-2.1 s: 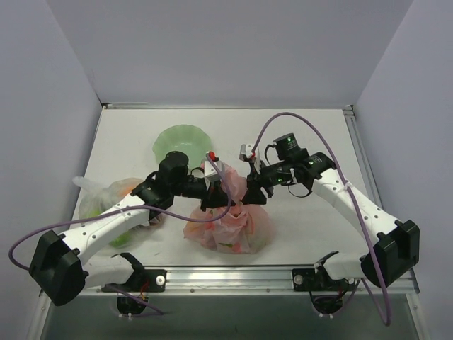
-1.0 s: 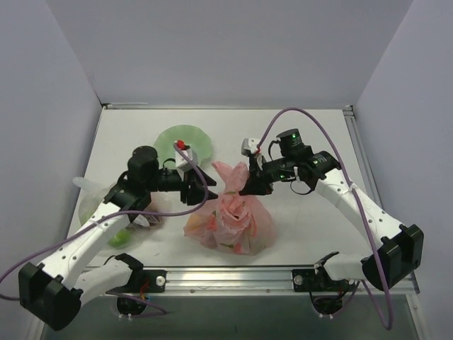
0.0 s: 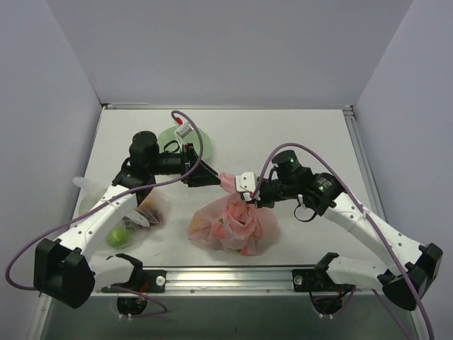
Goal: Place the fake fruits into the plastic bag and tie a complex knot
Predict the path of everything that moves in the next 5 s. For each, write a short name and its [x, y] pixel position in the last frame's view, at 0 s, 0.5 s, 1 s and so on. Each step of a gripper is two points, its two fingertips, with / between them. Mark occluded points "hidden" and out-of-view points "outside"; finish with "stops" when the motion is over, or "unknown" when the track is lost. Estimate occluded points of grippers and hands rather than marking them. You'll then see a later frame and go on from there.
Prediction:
pink plastic bag with fake fruits: [234, 222] [234, 223] [234, 223] [234, 220] [233, 214] [235, 216] [235, 219] [234, 218] [239, 209] [251, 203] [257, 215]
robot's left gripper: [218, 174]/[220, 180] [218, 174]/[223, 180] [224, 177]/[227, 183] [219, 173]/[219, 173] [225, 198]/[225, 198] [236, 212]/[236, 212] [233, 219]/[233, 219] [232, 213]/[232, 213] [232, 178]/[232, 178] [238, 180]/[238, 180] [243, 200]/[243, 200]
robot's right gripper: [242, 201]/[242, 199] [243, 203]/[243, 201] [243, 205]/[243, 203] [243, 193]/[244, 191] [239, 192]/[239, 192] [242, 195]/[245, 194] [246, 205]/[249, 183] [233, 204]/[233, 202] [239, 178]/[240, 179] [250, 187]/[250, 188] [253, 193]/[254, 194]

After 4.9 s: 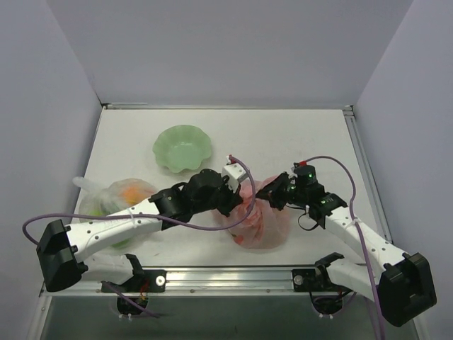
pink plastic bag with fake fruits: [256, 215] [258, 215] [256, 208] [256, 206] [257, 206] [257, 207] stops
robot's left gripper: [242, 201]/[242, 201] [247, 204]/[247, 204] [241, 176]/[241, 176] [251, 198]/[251, 198] [244, 189]/[244, 189] [234, 182]/[241, 193] [236, 171]/[241, 191] [245, 183]/[245, 183] [248, 203]/[248, 203] [248, 196]/[248, 196] [248, 203]/[248, 203]
robot's right gripper: [253, 193]/[253, 195] [255, 191]/[256, 192] [255, 186]/[256, 187] [255, 185]/[255, 186] [258, 186]/[259, 187] [258, 186]/[259, 187] [257, 188]/[258, 188] [257, 189]/[258, 189] [254, 190]/[255, 191] [255, 192]/[262, 194] [257, 202]/[258, 201]

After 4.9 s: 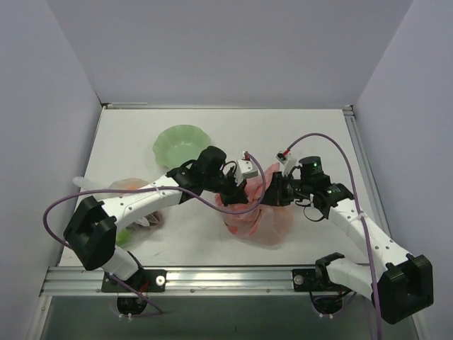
pink plastic bag with fake fruits: [256, 210] [256, 210] [258, 207] [255, 206] [244, 207] [235, 207] [239, 207] [239, 208] [236, 208] [240, 204] [242, 204]
robot's left gripper: [248, 201]/[248, 201] [249, 200]/[249, 200] [252, 193]/[252, 193] [252, 194]/[252, 194] [259, 195]/[259, 195] [252, 189]/[252, 189] [252, 189]/[252, 189] [251, 190]/[251, 190] [256, 186]/[256, 186] [254, 180]/[254, 180] [254, 180]/[254, 180]
robot's right gripper: [258, 201]/[260, 201] [252, 203]/[252, 203] [273, 188]/[280, 186] [266, 196]/[269, 195] [245, 200]/[254, 198] [238, 201]/[244, 196] [274, 182]/[277, 180] [249, 192]/[253, 190] [237, 200]/[242, 195] [257, 199]/[266, 189] [251, 198]/[256, 193]

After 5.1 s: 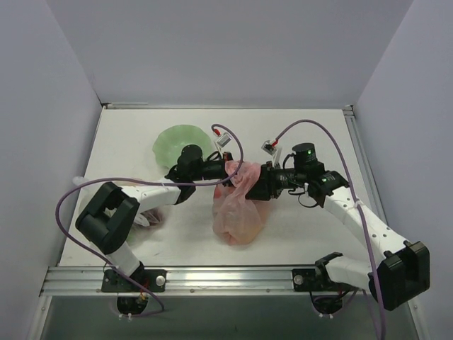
robot's right gripper: [246, 196]/[249, 194] [227, 199]/[227, 199] [260, 180]/[266, 177] [251, 182]/[252, 182] [235, 191]/[237, 190] [261, 178]/[262, 178] [249, 188]/[251, 187] [240, 186]/[242, 184] [264, 181]/[265, 180] [257, 191]/[260, 190] [254, 182]/[260, 179]

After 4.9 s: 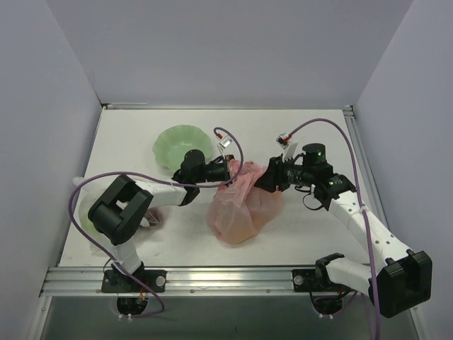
robot's left gripper: [258, 183]/[258, 183] [261, 188]/[261, 188] [262, 184]/[262, 184] [262, 183]/[262, 183] [261, 179]/[261, 179] [259, 187]/[259, 187] [259, 189]/[259, 189] [260, 190]/[260, 190] [260, 189]/[260, 189] [257, 191]/[258, 192] [223, 173]/[226, 179]
robot's right gripper: [255, 183]/[260, 180] [249, 178]/[257, 175] [250, 181]/[263, 178] [255, 185]/[262, 185] [242, 175]/[247, 177] [248, 182]/[255, 184] [263, 192]/[265, 191] [261, 187]/[263, 187] [257, 184]/[258, 185] [260, 186]/[261, 186] [264, 186]/[264, 186]

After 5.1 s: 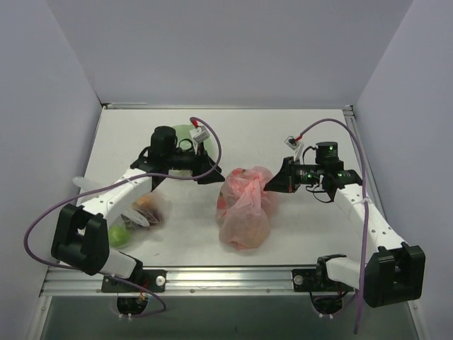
pink plastic bag with fake fruits: [246, 207] [246, 208] [249, 208] [253, 203] [252, 193] [250, 197] [249, 197] [251, 196] [252, 195] [250, 192] [249, 189]
robot's left gripper: [222, 171]/[225, 179] [233, 181]/[233, 200] [233, 188]/[233, 188] [212, 182]/[212, 182] [210, 178]/[210, 178] [210, 169]/[218, 187] [215, 155]/[219, 179] [223, 176]/[223, 182] [214, 175]/[214, 175] [207, 181]/[207, 181] [205, 183]/[205, 183]
robot's right gripper: [264, 187]/[265, 187] [265, 191]/[265, 190] [270, 189]/[271, 189] [283, 187]/[284, 186] [286, 178]/[287, 177] [280, 191]/[288, 181] [276, 192]/[286, 182] [278, 188]/[279, 187] [286, 182]/[287, 181] [294, 188]/[295, 187] [295, 191]/[296, 190]

